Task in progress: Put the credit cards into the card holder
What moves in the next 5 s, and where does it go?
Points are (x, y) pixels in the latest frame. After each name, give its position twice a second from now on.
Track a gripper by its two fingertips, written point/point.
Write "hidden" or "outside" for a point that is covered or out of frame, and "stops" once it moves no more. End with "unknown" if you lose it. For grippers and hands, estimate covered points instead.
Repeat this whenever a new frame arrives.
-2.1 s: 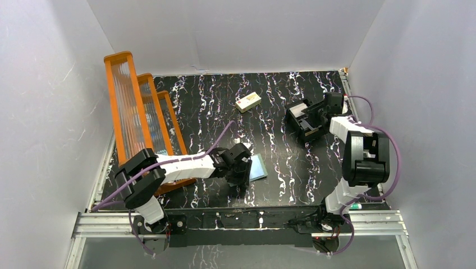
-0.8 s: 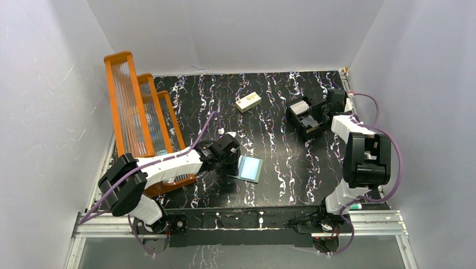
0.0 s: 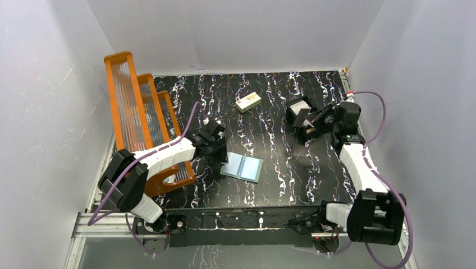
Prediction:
black credit card: (301, 117) (268, 147) (258, 159) (252, 161) (250, 162) (249, 163) (248, 164) (249, 165) (249, 166) (244, 166) (238, 166)
robot's left gripper: (220, 162)/(227, 161) (225, 172)/(232, 171) (229, 171)/(234, 170) (227, 169)/(230, 169) stops
robot's right gripper: (306, 117)/(306, 117) (272, 146)/(272, 146) (262, 160)/(262, 160) (257, 159)/(257, 159) (255, 157)/(255, 157) (254, 160)/(254, 160) (252, 159)/(252, 159) (255, 163)/(255, 163) (254, 163)/(254, 163) (248, 163)/(248, 163) (244, 163)/(246, 164)

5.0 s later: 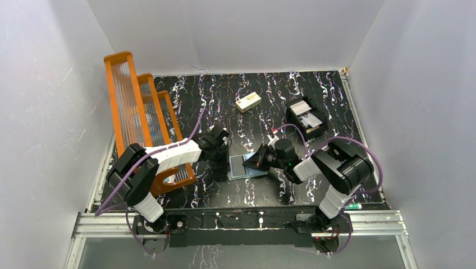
robot's left gripper: (227, 169)/(230, 169) (226, 167)/(231, 167) (227, 159)/(233, 159) (228, 158)/(234, 158) (228, 158)/(234, 158) (229, 158)/(235, 158) (230, 158)/(235, 158) (230, 158)/(236, 158) (231, 158)/(237, 158) (232, 158)/(238, 157) (234, 155)/(240, 155)
robot's right gripper: (243, 163)/(243, 163) (253, 147)/(258, 149) (300, 116)/(304, 121) (304, 114)/(306, 120) (303, 110)/(305, 115) (304, 108)/(306, 114) (303, 107)/(303, 108) (304, 106)/(304, 106) (307, 101)/(307, 101) (312, 102)/(312, 102) (308, 107)/(311, 112)

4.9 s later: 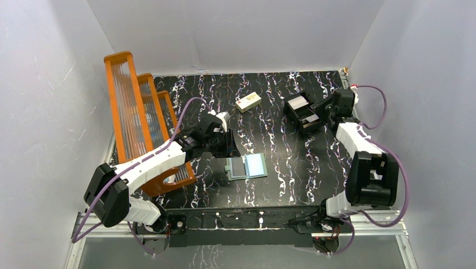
black credit card: (308, 115) (307, 115) (306, 112) (306, 111) (306, 111) (306, 110) (298, 112) (279, 116) (255, 127) (248, 132) (241, 150)
robot's left gripper: (234, 155)/(240, 155) (234, 155)/(240, 154) (234, 155)/(240, 155) (234, 155)/(240, 155) (234, 156)/(240, 155) (234, 156)/(240, 156) (234, 156)/(240, 156) (238, 150)/(245, 149) (244, 132)/(252, 128) (251, 127)/(252, 126) (241, 140)/(241, 139)
robot's right gripper: (313, 106)/(314, 108) (304, 109)/(307, 115) (302, 104)/(305, 111) (302, 105)/(303, 106) (305, 106)/(305, 106) (307, 105)/(307, 105) (309, 105)/(309, 105) (311, 99)/(311, 99) (274, 119)/(274, 119) (260, 126)/(260, 126) (262, 138)/(266, 141)

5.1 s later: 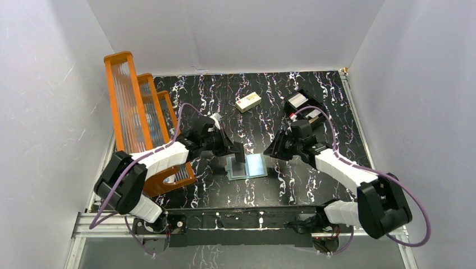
light blue card holder: (247, 166) (245, 166) (242, 166) (242, 166) (240, 165) (237, 165) (233, 164) stops
black credit card: (238, 166) (236, 166) (234, 165) (233, 165) (231, 164) (228, 164) (224, 164) stops
black credit card: (239, 152) (240, 159) (240, 164) (240, 165) (236, 164) (234, 164) (231, 163) (229, 163) (231, 164) (234, 164) (239, 165)
robot's left gripper: (238, 151)/(239, 150) (240, 162)/(241, 162) (240, 163)/(240, 162) (239, 164)/(241, 163) (236, 162)/(242, 160) (232, 162)/(241, 160) (228, 161)/(238, 160) (225, 159)/(236, 158) (226, 161)/(235, 161) (232, 162)/(239, 161) (237, 165)/(242, 163)
robot's right gripper: (264, 152)/(270, 155) (262, 168)/(266, 169) (259, 169)/(261, 170) (259, 169)/(262, 170) (259, 168)/(262, 169) (260, 168)/(263, 169) (259, 168)/(262, 169) (254, 166)/(256, 167) stops

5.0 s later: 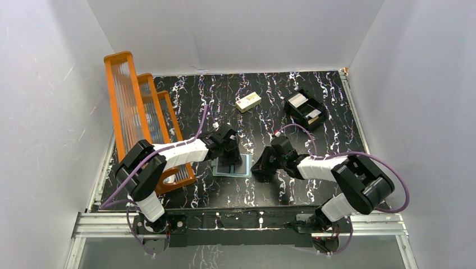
light blue card holder: (232, 166) (240, 168) (237, 168) (237, 168) (239, 168) (242, 168) stops
black credit card: (223, 165) (231, 168) (229, 169) (228, 169) (230, 169) (232, 168) (234, 168) (235, 168) hidden hidden hidden
robot's left gripper: (235, 163)/(242, 162) (239, 166)/(245, 164) (229, 160)/(238, 158) (220, 162)/(229, 161) (220, 166)/(226, 166) (224, 166)/(229, 166) (227, 166)/(232, 166) (225, 157)/(232, 156) (223, 152)/(231, 151) (224, 140)/(236, 141) (224, 143)/(235, 144)
robot's right gripper: (252, 169)/(252, 169) (252, 161)/(256, 162) (251, 163)/(255, 165) (248, 164)/(253, 165) (247, 164)/(252, 166) (243, 162)/(247, 164) (236, 159)/(239, 160) (236, 161)/(239, 162) (237, 160)/(240, 162) (271, 121)/(277, 124) (312, 112)/(317, 117)

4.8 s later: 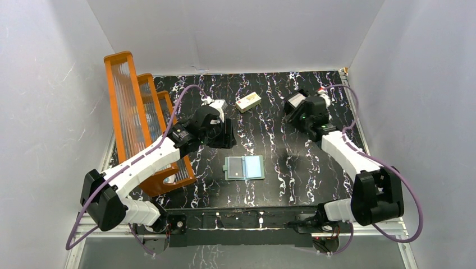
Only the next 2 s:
robot's right gripper: (287, 117)/(292, 121) (314, 113)/(318, 118) (314, 110)/(317, 115) (314, 111)/(317, 116) (314, 109)/(315, 112)

